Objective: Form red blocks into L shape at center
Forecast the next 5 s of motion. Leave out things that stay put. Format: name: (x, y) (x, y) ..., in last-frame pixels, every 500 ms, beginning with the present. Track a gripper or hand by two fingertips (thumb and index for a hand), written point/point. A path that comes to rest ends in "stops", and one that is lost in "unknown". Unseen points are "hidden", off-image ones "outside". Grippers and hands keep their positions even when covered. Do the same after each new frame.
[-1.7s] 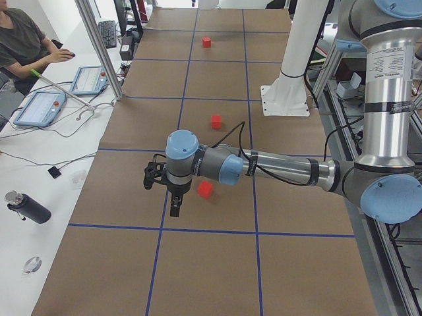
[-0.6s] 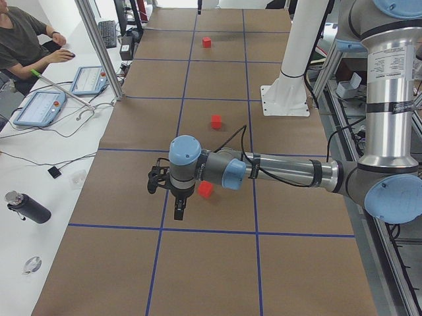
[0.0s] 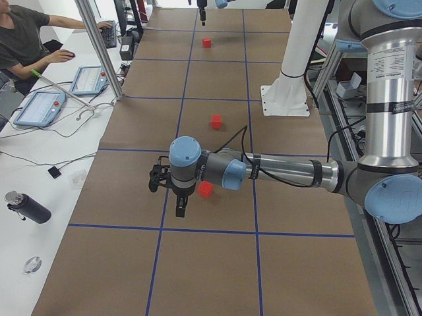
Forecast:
red cube: (206, 42) (206, 42) (206, 42) (206, 42) (206, 44) (205, 47) (206, 60) (207, 79) (207, 88) (206, 94) (206, 96)
hand on the left: (68, 51)/(75, 54) (68, 51)/(75, 54) (68, 51)/(75, 54) (68, 51)/(75, 54) (64, 49)/(71, 52) (61, 47)/(67, 51) (49, 58)/(54, 62) (35, 74)/(41, 77) stops
hand on the right: (104, 28)/(111, 27) (102, 28)/(109, 27) (97, 29)/(103, 28) (50, 53)/(54, 56) outside outside outside outside outside outside outside
robot's left gripper: (181, 213)/(185, 190) (179, 210)/(184, 188) (178, 209)/(183, 187) (178, 209)/(183, 187) (178, 209)/(183, 187) (178, 208)/(184, 186) (183, 204)/(188, 183) (185, 204)/(191, 183) stops
robot's right gripper: (204, 28)/(202, 23) (207, 34)/(204, 29) (209, 39)/(205, 34) (210, 43)/(206, 37) (209, 44)/(205, 39) (206, 45)/(204, 42) (206, 65)/(206, 62) (208, 85)/(209, 81) (205, 94)/(207, 90) (205, 96)/(206, 92) (205, 98)/(206, 93)

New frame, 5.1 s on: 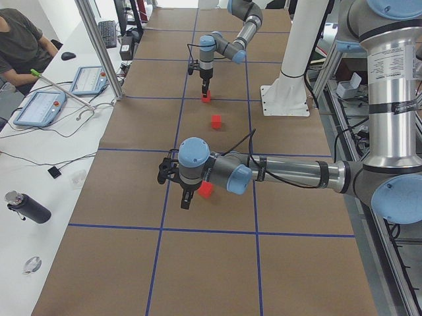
red cube: (216, 122) (216, 122) (216, 122) (216, 122) (216, 122) (216, 122) (216, 121) (215, 119) (207, 108) (199, 97) (191, 86)
robot's left gripper: (187, 204)/(192, 182) (192, 196)/(196, 174) (199, 164)/(200, 145) (210, 134)/(210, 118) (216, 130)/(216, 116) (217, 128)/(218, 114) (218, 125)/(218, 112) (217, 125)/(218, 117) (212, 114)/(212, 107) (200, 95)/(200, 90) (192, 91)/(193, 86)
robot's right gripper: (205, 98)/(206, 92) (203, 96)/(205, 88) (202, 75)/(204, 69) (201, 59)/(203, 53) stops

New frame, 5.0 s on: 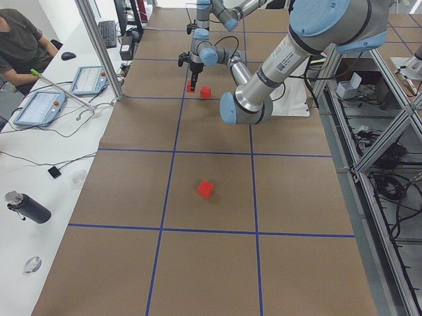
red cube: (191, 86) (191, 86) (192, 86) (192, 86) (194, 88) (195, 90) (196, 92) (198, 93) stops
robot's left gripper: (192, 91)/(193, 86) (189, 89)/(190, 84) (192, 90)/(194, 85) (194, 92)/(196, 87) (196, 93)/(198, 88) (198, 94)/(200, 89) (198, 95)/(199, 90) (199, 97)/(200, 92) stops
robot's right gripper: (202, 58)/(204, 51) (203, 52)/(204, 46) (203, 49)/(204, 42) stops

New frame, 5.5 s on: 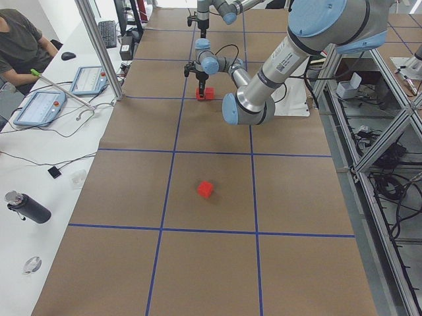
robot's left gripper: (202, 98)/(203, 92) (202, 97)/(203, 92) (203, 97)/(203, 92) (203, 97)/(204, 90) (201, 93)/(203, 84) (197, 106)/(199, 95) (192, 144)/(197, 131) (189, 176)/(198, 162) (189, 186)/(201, 172) (194, 192)/(204, 178) (199, 193)/(208, 178)

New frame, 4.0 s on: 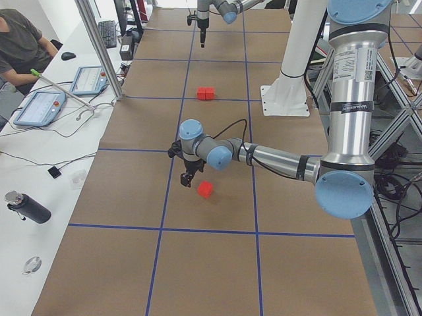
red cube: (205, 190) (205, 189) (206, 188) (206, 188) (203, 168) (200, 147) (199, 124) (200, 100) stops
robot's left gripper: (189, 186)/(201, 172) (194, 192)/(204, 178) (199, 193)/(208, 178) (201, 193)/(210, 180) (201, 171)/(205, 163) (201, 132)/(200, 124) (206, 102)/(201, 97) (205, 99)/(197, 96) (204, 103)/(196, 102) stops

